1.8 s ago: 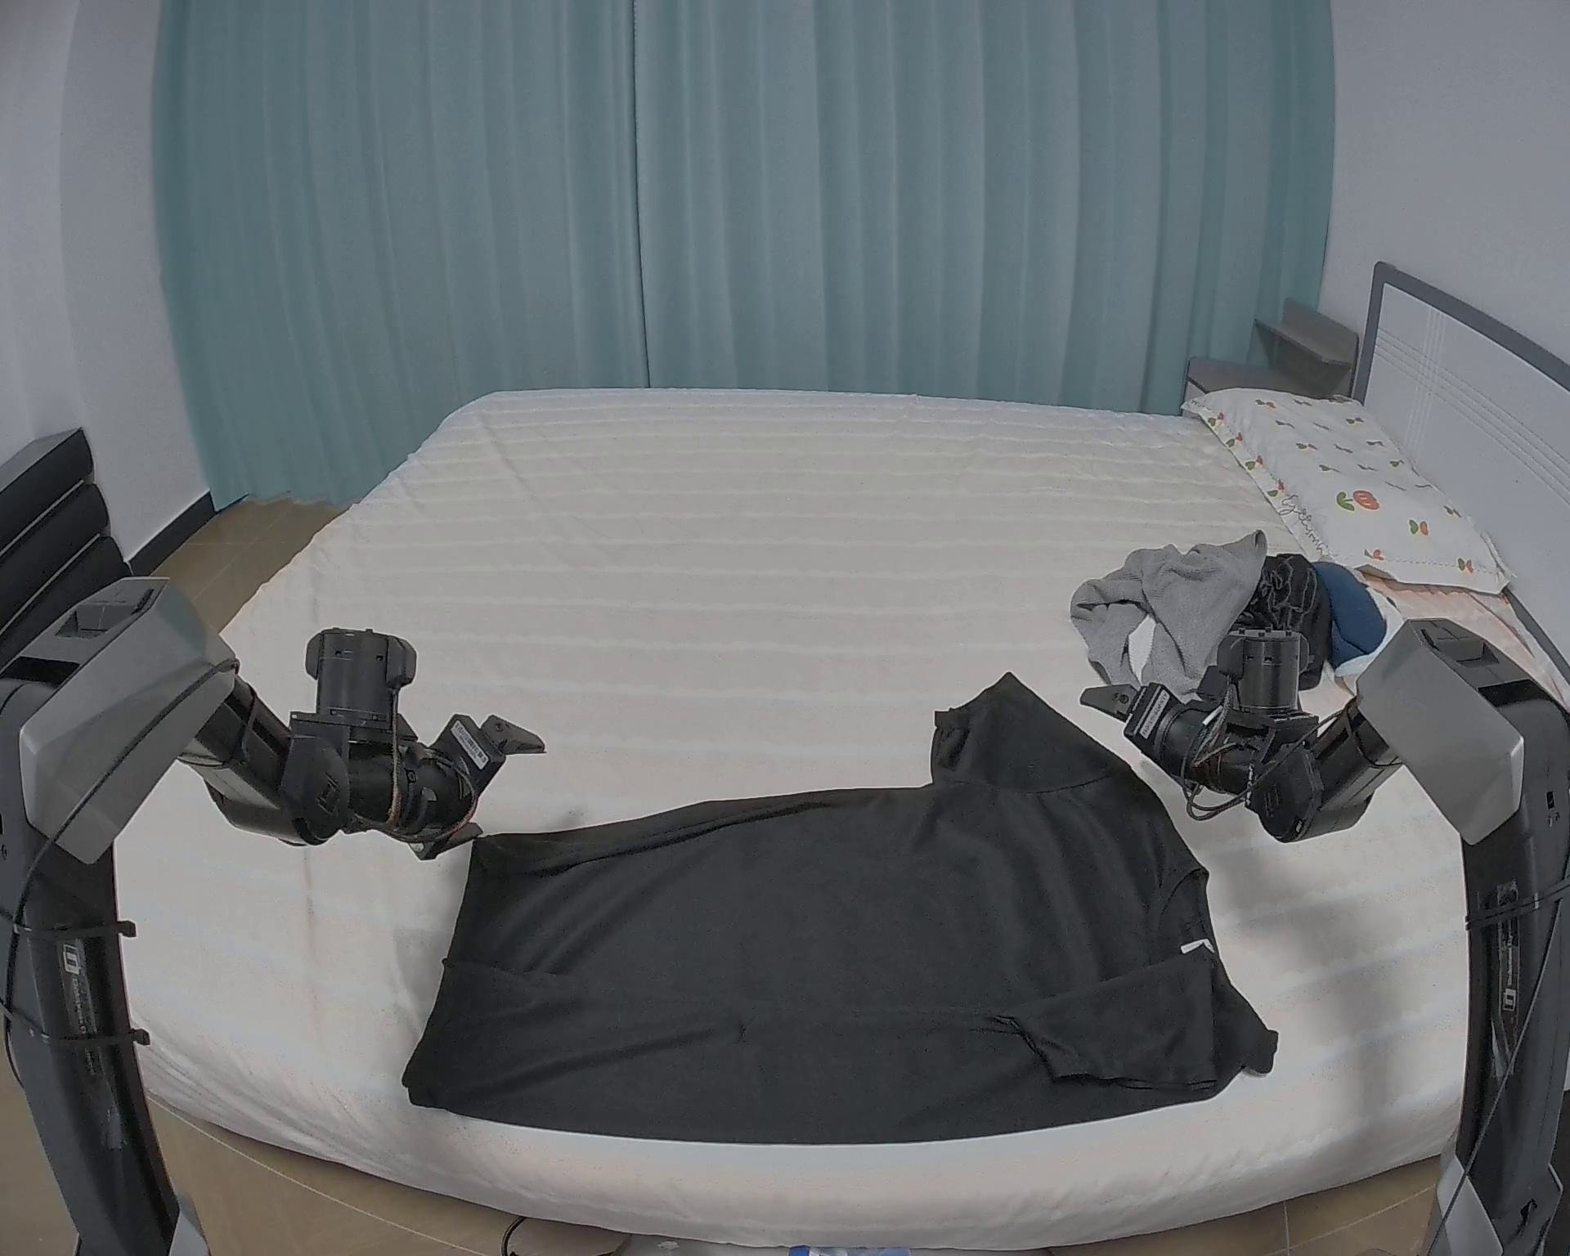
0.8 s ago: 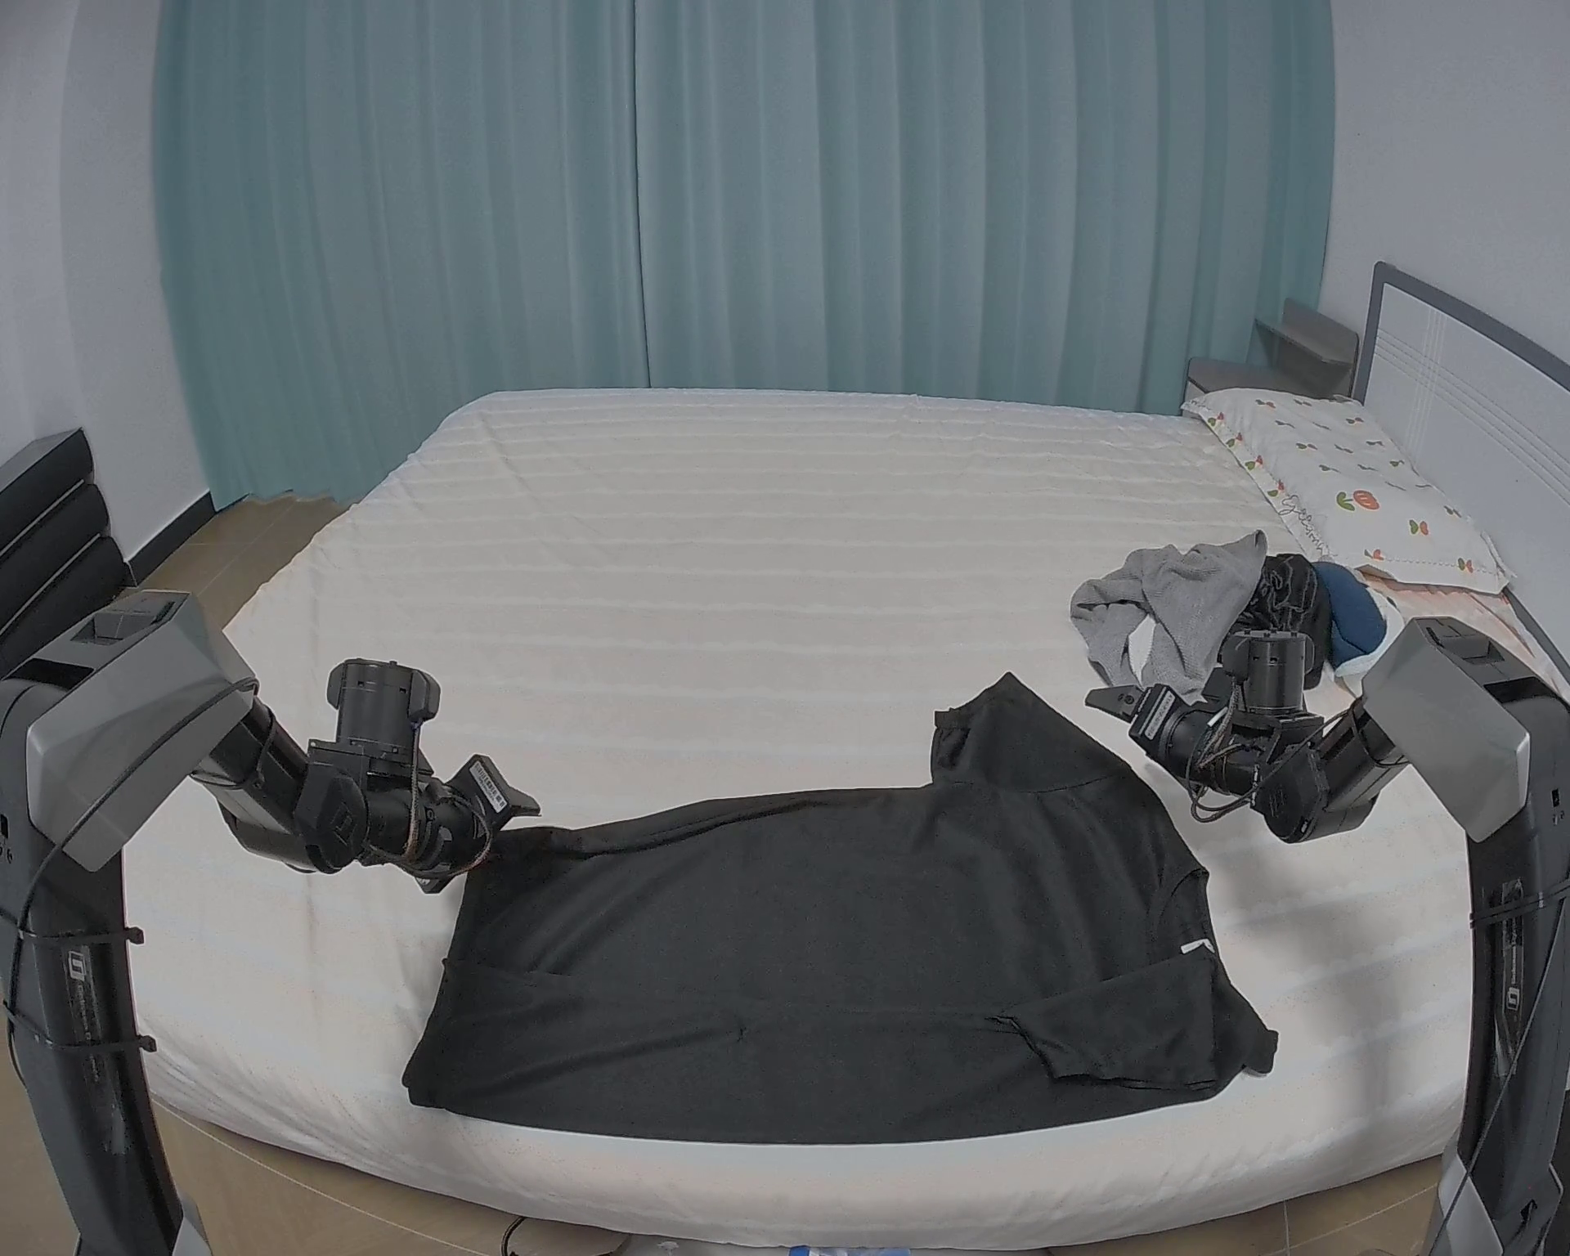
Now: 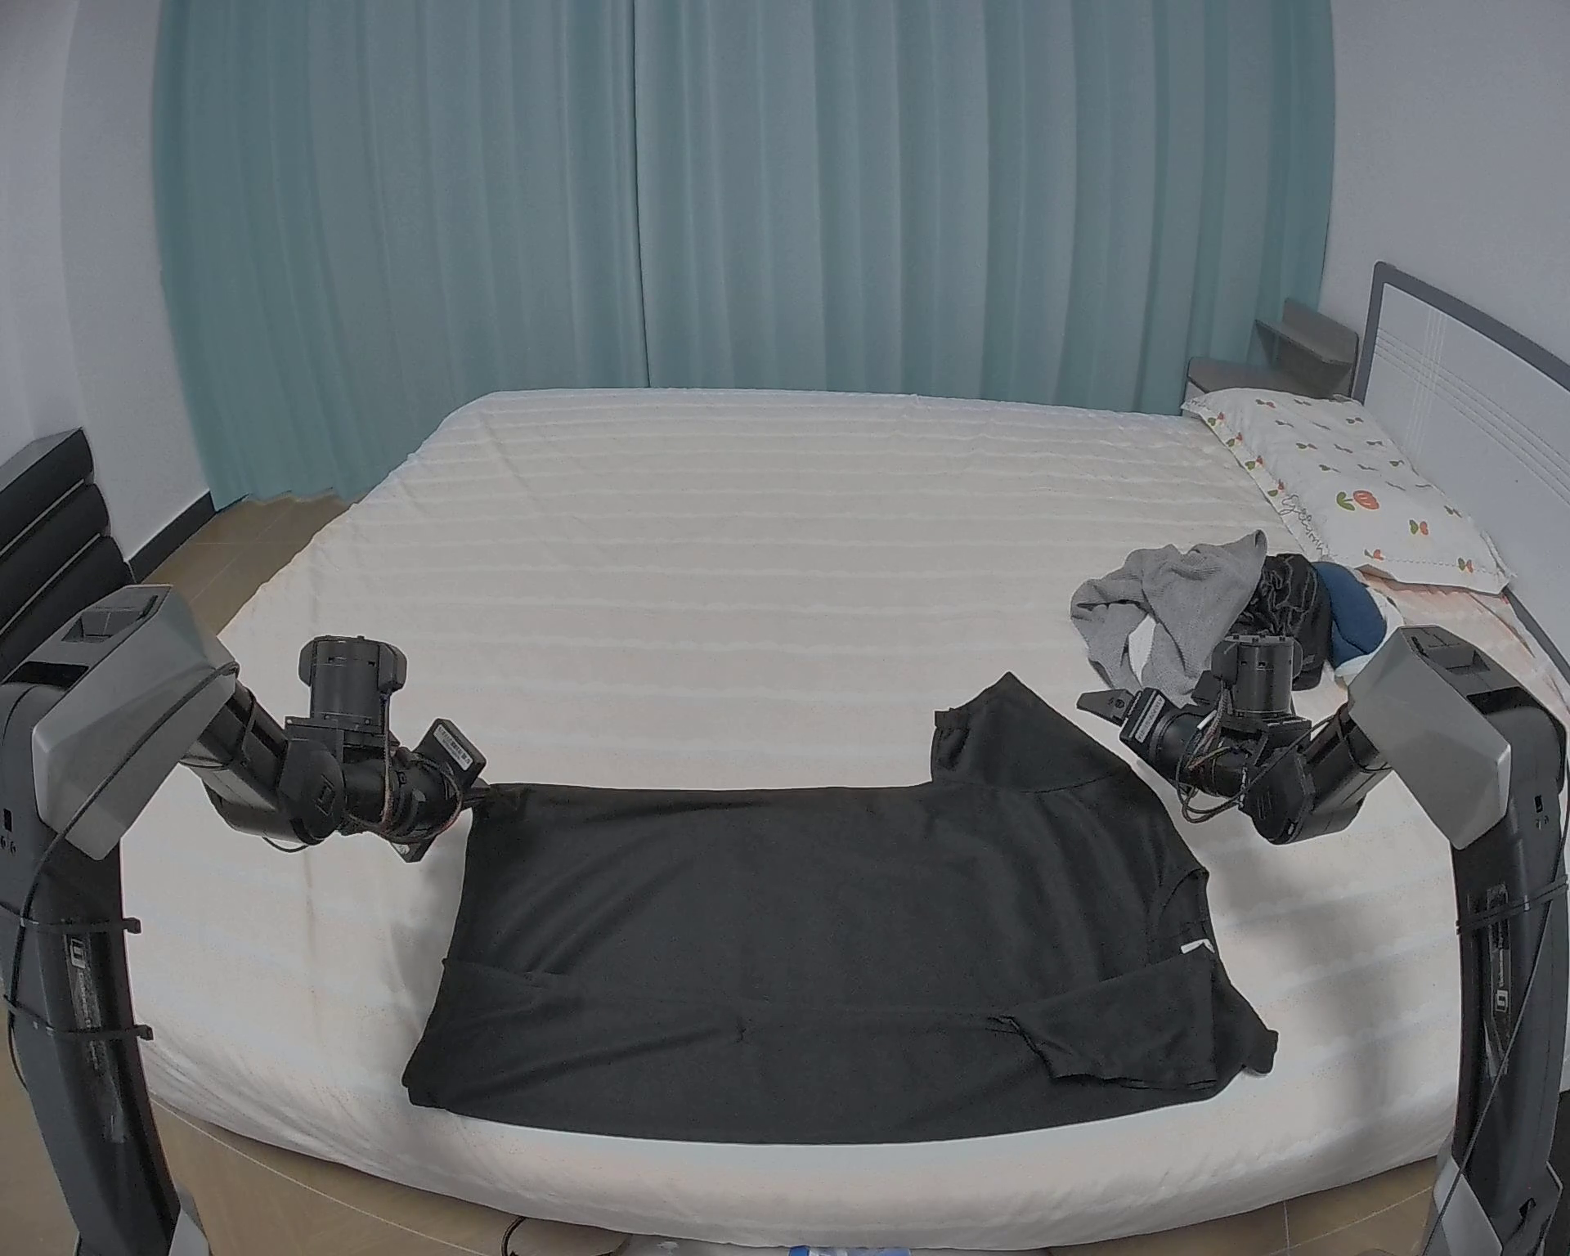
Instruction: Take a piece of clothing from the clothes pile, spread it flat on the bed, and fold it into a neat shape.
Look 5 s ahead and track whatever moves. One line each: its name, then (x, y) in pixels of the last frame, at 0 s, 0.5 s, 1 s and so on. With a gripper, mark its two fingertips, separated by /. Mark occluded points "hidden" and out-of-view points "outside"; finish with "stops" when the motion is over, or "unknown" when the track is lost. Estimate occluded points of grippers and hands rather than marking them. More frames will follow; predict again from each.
robot's left gripper: (484, 795)/(487, 790) (475, 812)/(502, 774) (463, 814)/(523, 745) (483, 818)/(540, 764) (489, 781)/(492, 777) (485, 777)/(488, 773) (481, 773)/(485, 769) (469, 763)/(473, 759) (463, 766)/(467, 763) (460, 754)/(463, 750) (449, 784)/(453, 780)
robot's right gripper: (1086, 692)/(1143, 743) (1083, 693)/(1139, 742) (1084, 695)/(1141, 744) (1082, 698)/(1139, 748) (1075, 702)/(1133, 750) (1085, 734)/(1108, 751) (1119, 717)/(1122, 720) (1142, 702)/(1145, 705) (1151, 713)/(1153, 716) (1168, 722)/(1171, 725) (1183, 770)/(1186, 773)

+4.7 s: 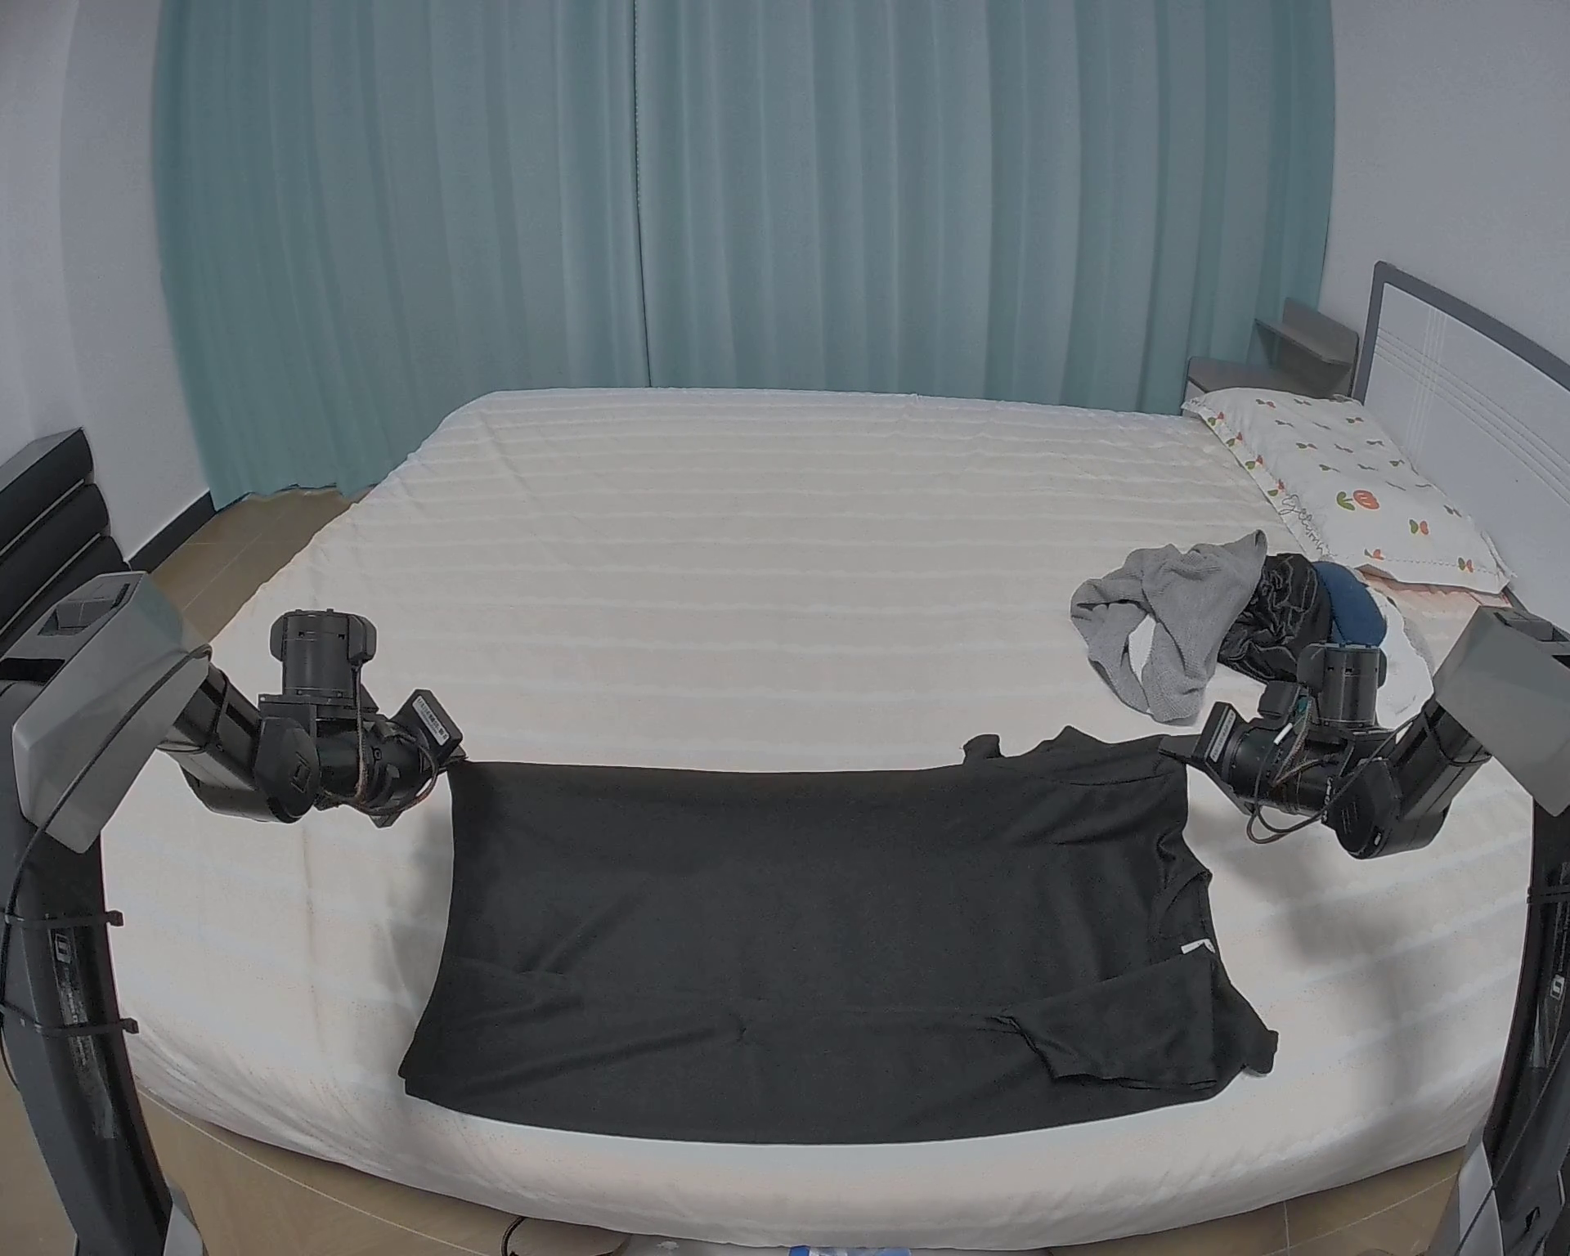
black T-shirt: (839, 939) (839, 966) (839, 993) stops
robot's left gripper: (457, 759)/(460, 755) (443, 805)/(447, 802) (435, 883)/(439, 879) (434, 936)/(439, 932) (404, 960)/(483, 906) (420, 898)/(492, 833) (470, 884)/(479, 876) (458, 861)/(462, 857) (441, 883)/(478, 837) (421, 914)/(482, 838) (422, 916)/(483, 841)
robot's right gripper: (1171, 735)/(1173, 738) (1196, 794)/(1199, 796) (1216, 883)/(1219, 886) (1216, 938)/(1219, 939) (1200, 898)/(1250, 931) (1209, 838)/(1248, 893) (1203, 848)/(1241, 905) (1202, 852)/(1240, 910) (1201, 856)/(1240, 914) (1205, 861)/(1243, 919) (1196, 829)/(1237, 885)

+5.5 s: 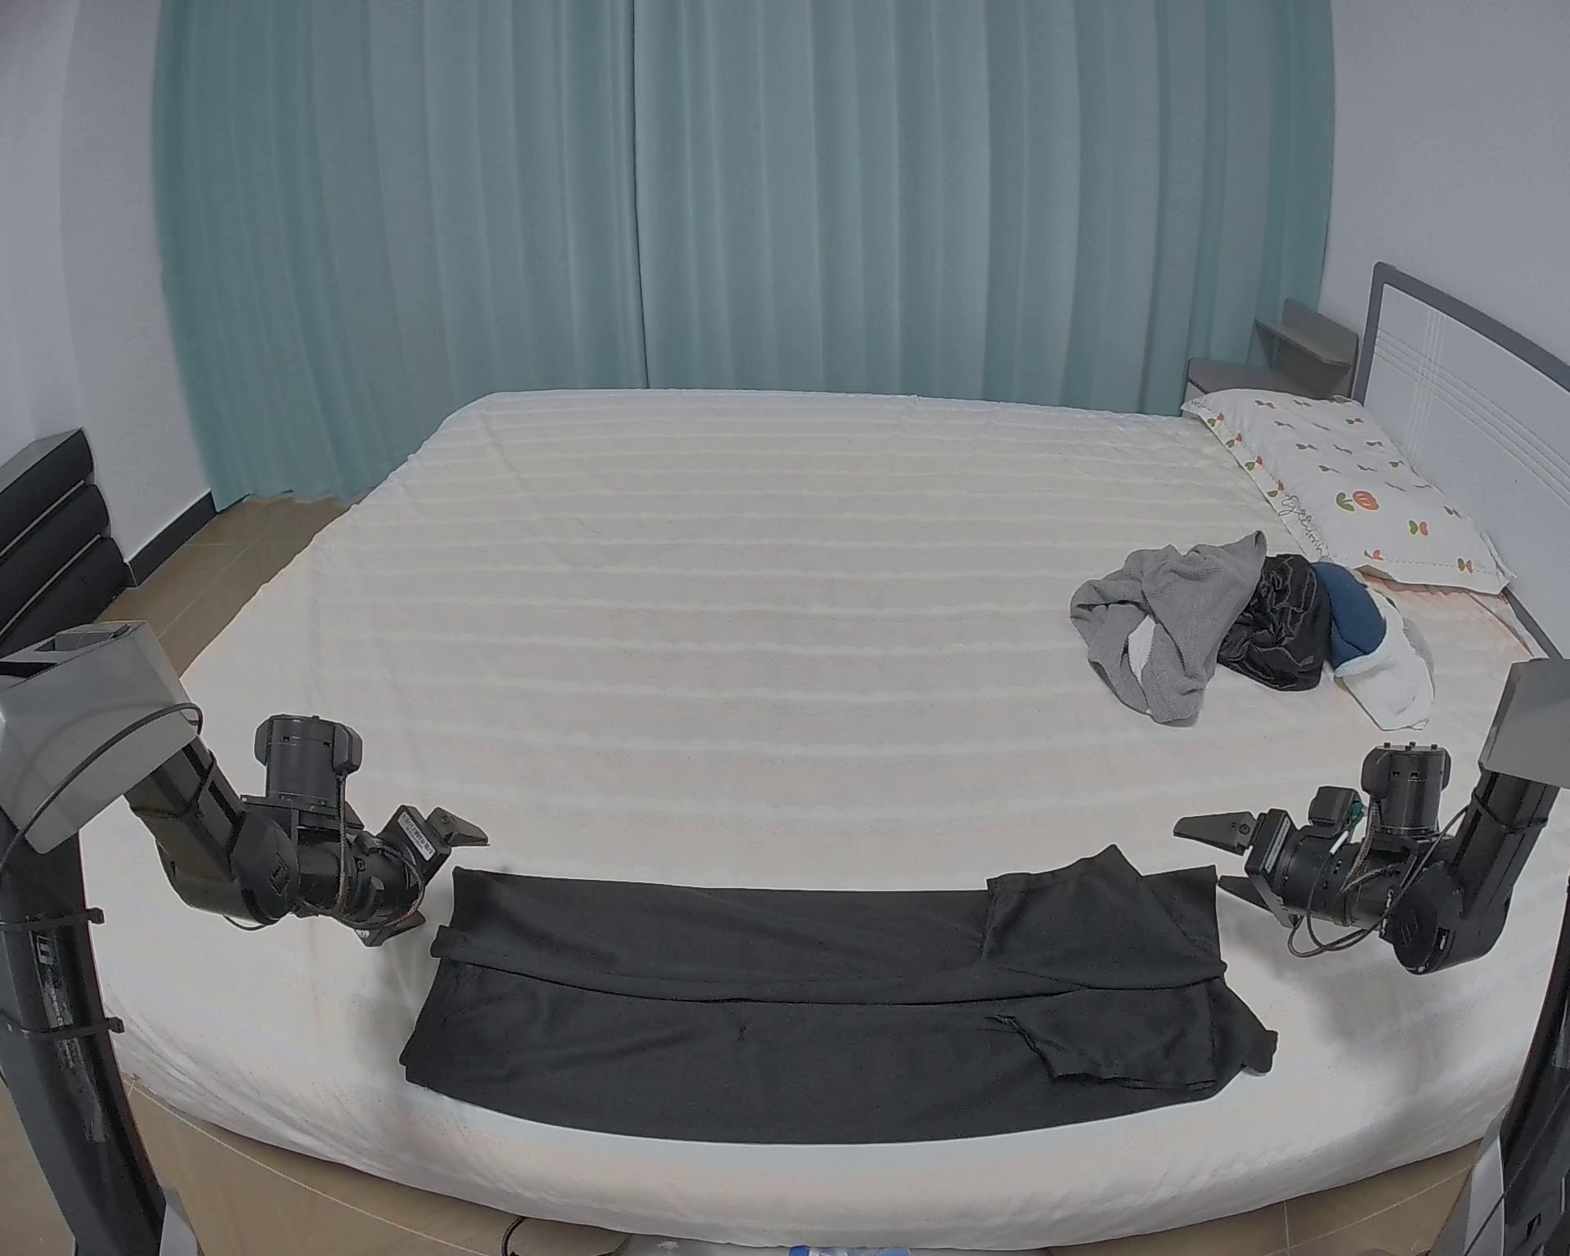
robot's right gripper: (1184, 818)/(1226, 872) (1173, 830)/(1217, 882) (1156, 829)/(1202, 879) (1169, 833)/(1214, 884) (1193, 855)/(1200, 862) (1206, 853)/(1209, 857) (1176, 796)/(1219, 848) (1123, 859)/(1172, 901) (1143, 899)/(1150, 905) (1176, 897)/(1178, 899) (1190, 920)/(1192, 922)

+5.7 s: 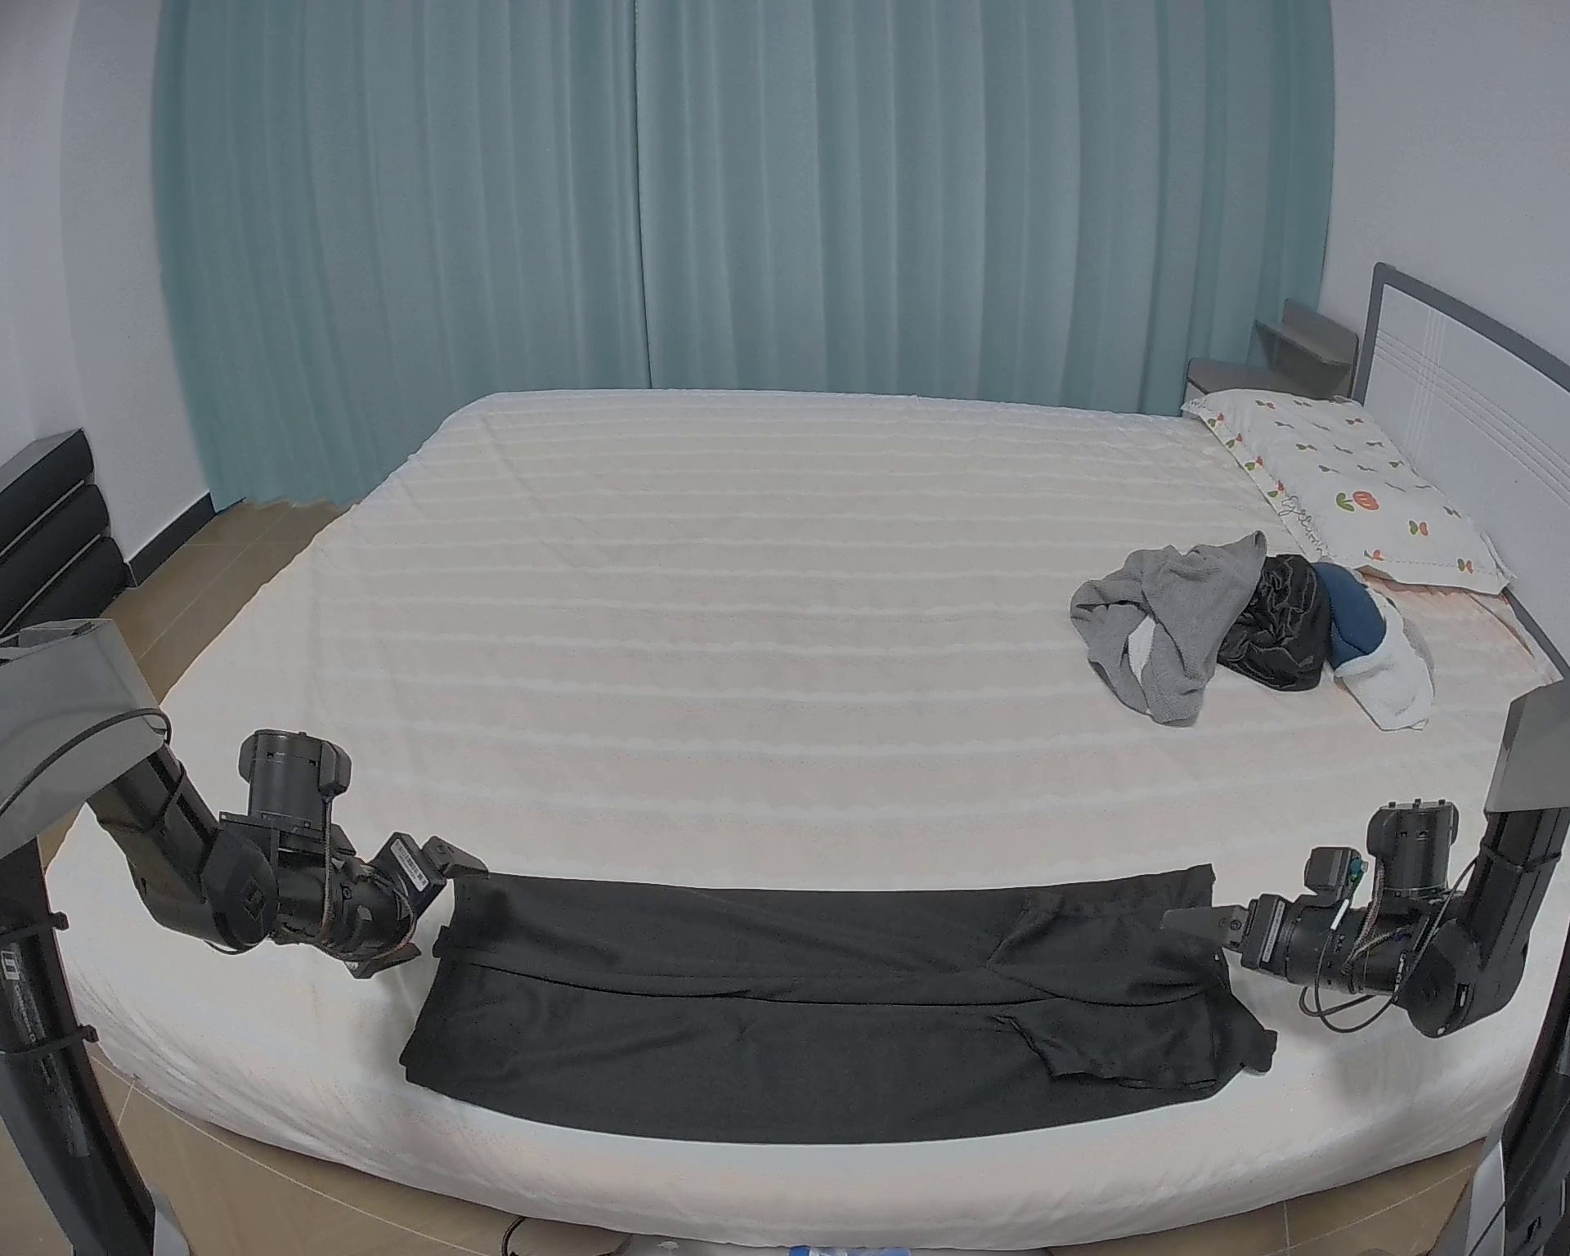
robot's left gripper: (419, 950)/(484, 874) (453, 940)/(483, 908) (461, 908)/(465, 904) (459, 900)/(463, 895) (459, 901)/(463, 896) (458, 889)/(462, 885) (456, 868)/(460, 864) (455, 783)/(458, 777) (453, 831)/(457, 826) (456, 922)/(460, 918) (425, 966)/(501, 904)
robot's right gripper: (1171, 909)/(1227, 932) (1180, 853)/(1238, 903) (1146, 924)/(1215, 985) (1133, 916)/(1198, 989) (1153, 936)/(1181, 971) (1165, 931)/(1168, 936) (1174, 884)/(1178, 888) (1180, 756)/(1182, 761) (1186, 827)/(1189, 831) (1182, 928)/(1186, 931) (1159, 887)/(1216, 941)

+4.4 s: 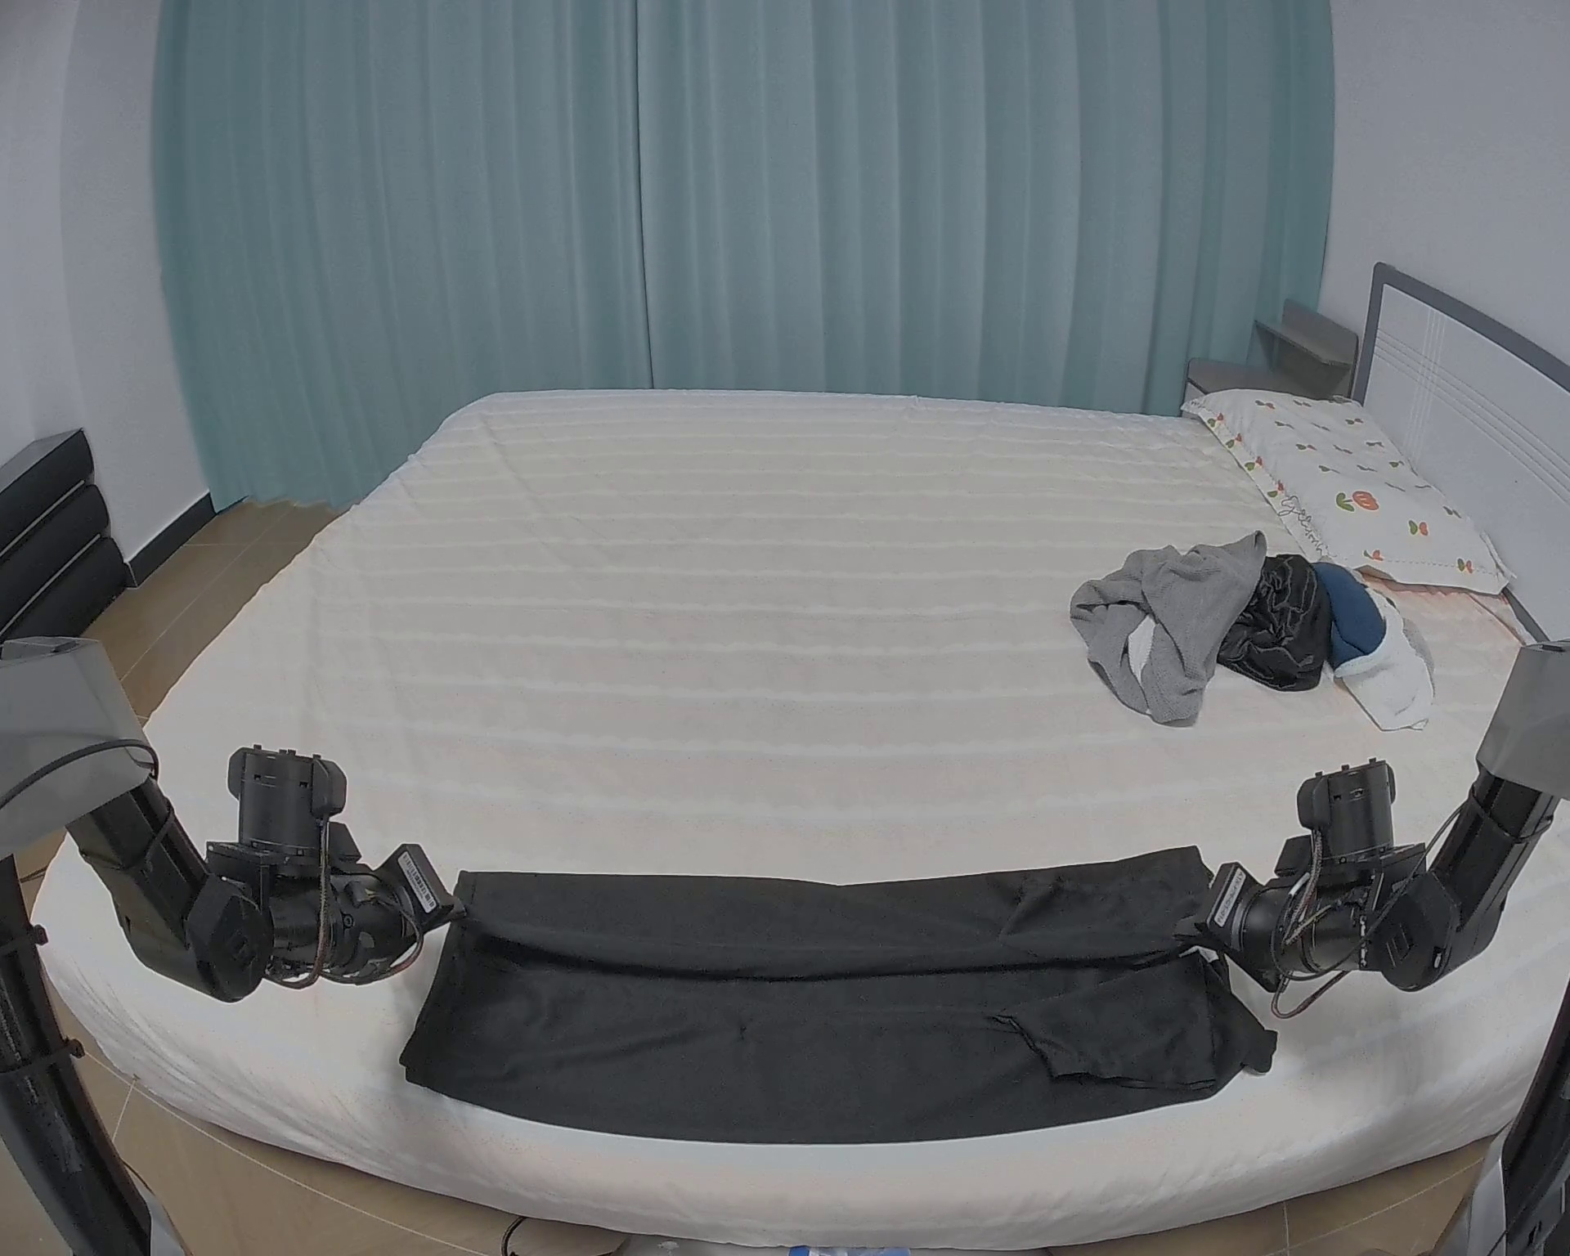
robot's left gripper: (455, 911)/(459, 908) (430, 965)/(497, 911) (426, 893)/(494, 823) (466, 883)/(497, 852) (465, 855)/(468, 851) (459, 850)/(462, 846) (446, 870)/(478, 829) (433, 889)/(490, 814) stops
robot's right gripper: (1183, 918)/(1187, 922) (1163, 918)/(1200, 950) (1182, 804)/(1239, 871) (1169, 805)/(1221, 872) (1167, 810)/(1217, 875) (1187, 843)/(1194, 853) (1185, 818)/(1213, 858) (1157, 797)/(1206, 856) (1124, 838)/(1175, 888) (1158, 870)/(1161, 872) (1161, 840)/(1164, 842)

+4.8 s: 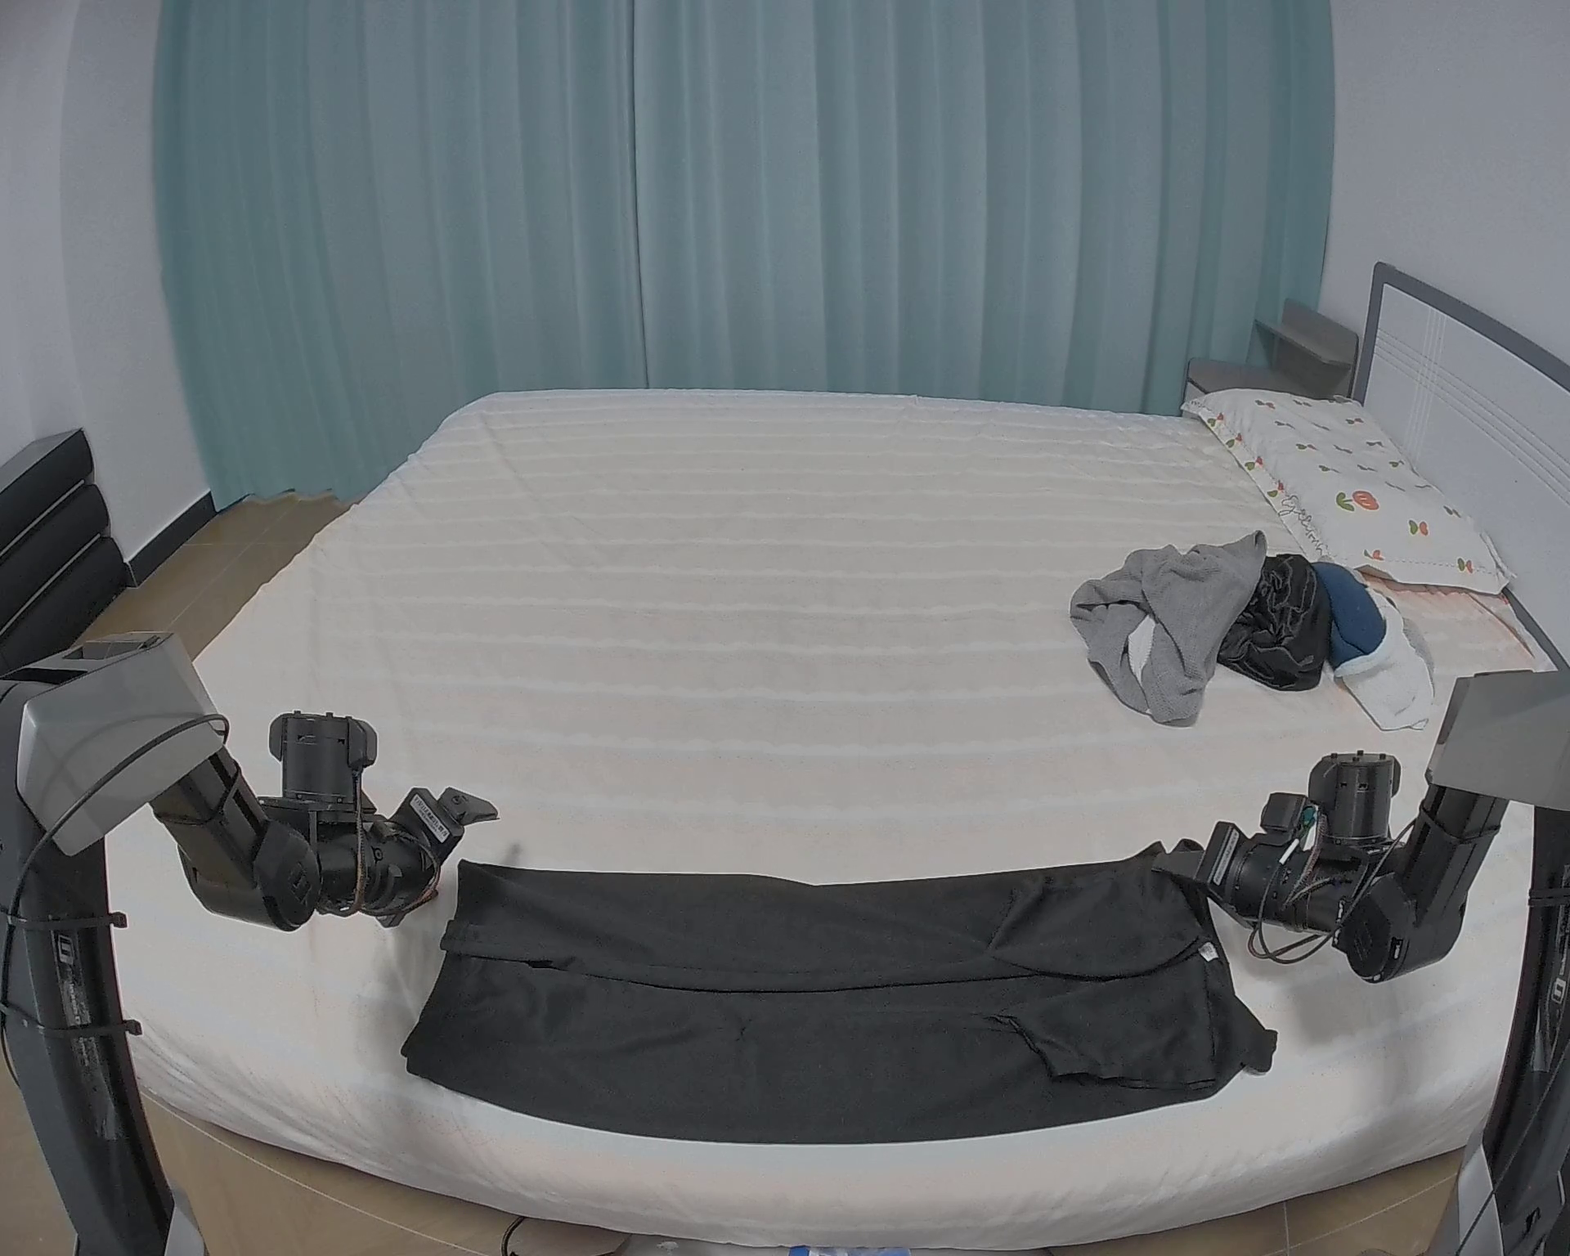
black T-shirt: (834, 993) (834, 993) (834, 981) (834, 969) (834, 957) stops
robot's left gripper: (434, 890)/(491, 815) (434, 890)/(491, 815) (422, 890)/(477, 813) (412, 899)/(466, 819) (435, 887)/(502, 825) (447, 898)/(529, 862) (457, 924)/(542, 892) (489, 906)/(496, 903) (464, 877)/(470, 874) (467, 877)/(473, 874) (447, 898)/(522, 866)
robot's right gripper: (1160, 852)/(1163, 855) (1156, 855)/(1159, 857) (1153, 814)/(1200, 866) (1190, 797)/(1227, 861) (1183, 809)/(1221, 872) stops

